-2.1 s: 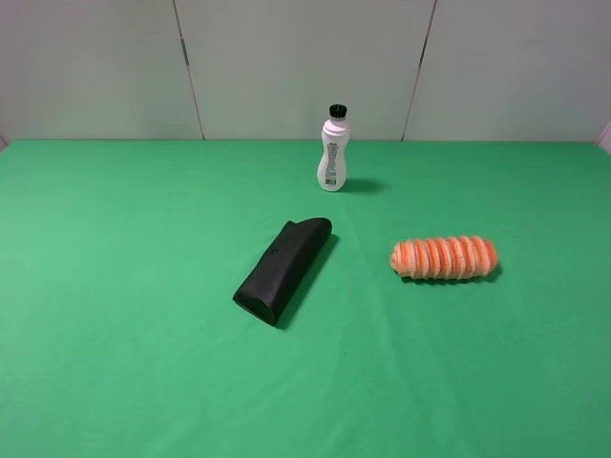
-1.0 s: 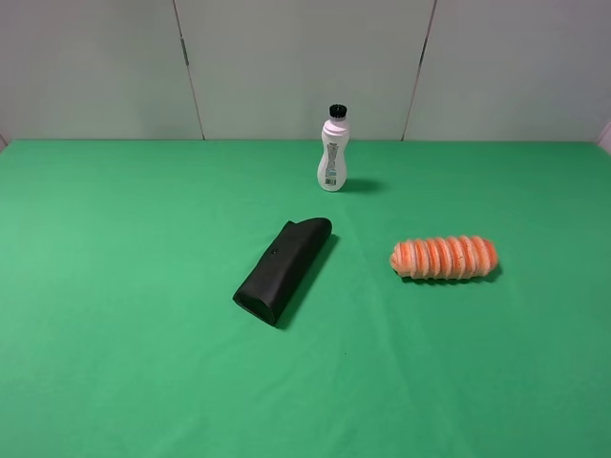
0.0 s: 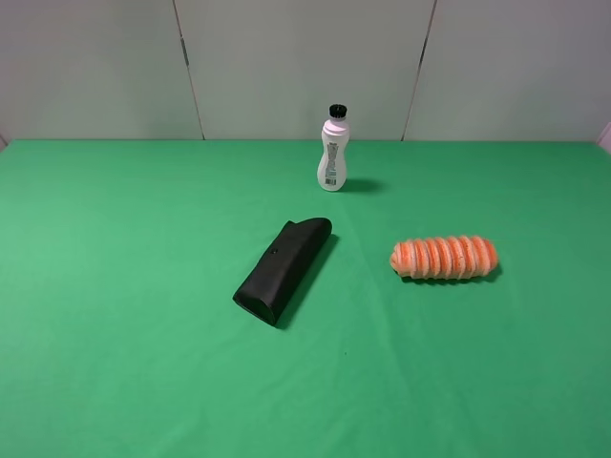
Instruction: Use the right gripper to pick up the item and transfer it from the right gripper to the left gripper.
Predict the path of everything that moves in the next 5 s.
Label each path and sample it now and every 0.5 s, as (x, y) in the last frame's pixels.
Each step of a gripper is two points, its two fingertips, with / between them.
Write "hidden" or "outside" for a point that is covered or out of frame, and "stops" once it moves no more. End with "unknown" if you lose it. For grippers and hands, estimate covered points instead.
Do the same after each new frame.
orange ridged bread roll: (444, 258) (444, 258) (444, 258) (444, 258) (444, 258) (444, 258) (444, 258) (444, 257) (445, 256) (450, 246) (457, 196)
right gripper: outside (543, 221)/(561, 183) (500, 260)/(508, 207) (477, 267)/(475, 211) (466, 271)/(463, 218) (463, 278)/(462, 225) (462, 281)/(461, 227) (462, 277)/(462, 232) (464, 270)/(465, 240) (470, 258)/(471, 235) (473, 218)/(482, 195)

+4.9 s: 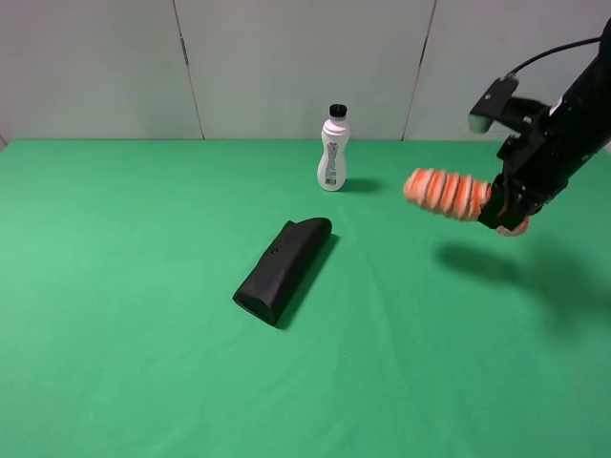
orange ridged bread roll: (465, 199) (416, 180) (343, 212) (312, 222) (307, 215) (301, 207) (295, 187) (300, 180) (307, 192) stops
right gripper: (481, 220)/(490, 198) (431, 208)/(442, 184) (367, 242)/(379, 215) (338, 252)/(352, 225) (332, 246)/(347, 219) (327, 239)/(341, 212) (322, 219)/(336, 192) (333, 207)/(344, 182) (345, 215)/(353, 191) stops
left gripper: outside outside outside outside outside outside (40, 197)/(33, 327) (113, 130)/(129, 256) (164, 111)/(167, 231) (172, 100)/(174, 226) (212, 105)/(224, 229)

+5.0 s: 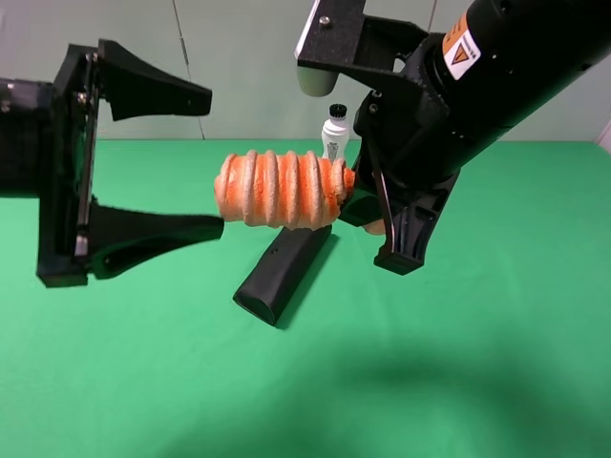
orange ridged bread roll: (305, 192) (304, 193) (304, 192) (304, 192) (304, 192) (305, 189) (306, 186) (308, 184) stops
right gripper: (342, 216)/(350, 192) (340, 217)/(349, 193) (340, 216)/(349, 192) (339, 216)/(349, 192) (339, 216)/(348, 192) (339, 216)/(349, 192) (340, 216)/(349, 192) (342, 216)/(353, 191) (355, 219)/(369, 188) (368, 223)/(385, 184) (395, 212)/(417, 168)
left gripper: (210, 102)/(222, 227) (235, 133)/(241, 245) (250, 134)/(258, 244) (265, 135)/(275, 242) (281, 135)/(291, 240) (283, 144)/(294, 229) (285, 153)/(297, 217) (286, 159)/(299, 207) (286, 159)/(298, 204) stops

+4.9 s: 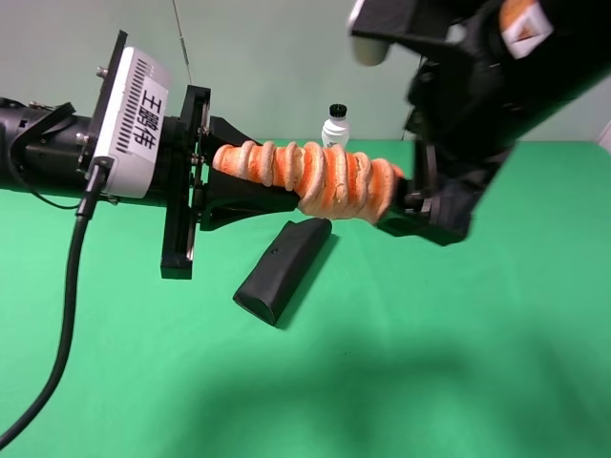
orange ridged bread roll: (311, 181) (312, 181) (313, 177) (313, 177) (313, 177) (313, 177) (311, 178) (304, 178) (296, 178) (294, 178) (285, 179)
right gripper: (378, 225)/(398, 181) (484, 165)/(515, 126) (564, 193)/(601, 162) outside outside outside outside outside outside outside outside
left gripper: (285, 157)/(298, 200) (286, 156)/(298, 198) (287, 153)/(300, 195) (287, 153)/(300, 195) (287, 153)/(300, 195) (287, 153)/(300, 195) (286, 153)/(298, 195) (282, 155)/(294, 194) (276, 158)/(287, 194) (274, 158)/(285, 194) (267, 160)/(278, 193)

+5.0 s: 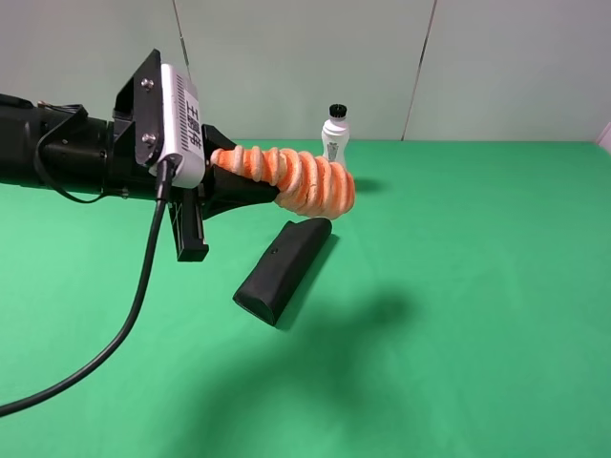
orange ridged bread roll: (285, 179) (252, 189) (199, 174) (145, 159) (124, 159) (146, 181) (159, 192) (164, 198) (165, 202) stops
left gripper: (267, 160)/(278, 193) (239, 173)/(246, 202) (187, 163)/(204, 187) (136, 154)/(161, 173) (119, 160)/(152, 175) (135, 179)/(167, 189) (144, 189)/(173, 198) (137, 194)/(180, 210) (122, 182)/(185, 201) (104, 161)/(179, 178) (72, 151)/(159, 170)

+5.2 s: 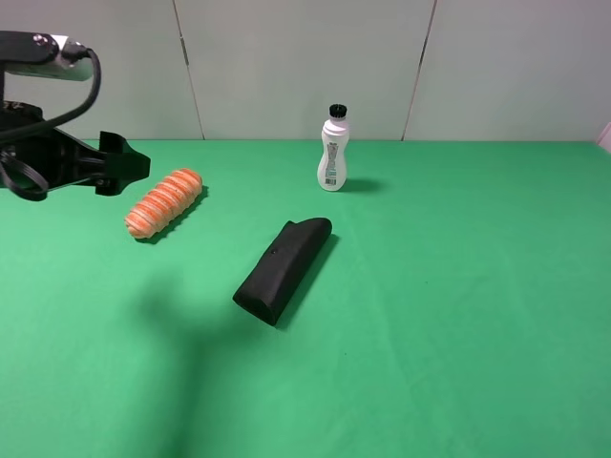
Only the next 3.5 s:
left gripper: (57, 146)/(149, 166) (11, 164)/(90, 181) (0, 196)/(40, 209) outside outside outside outside outside

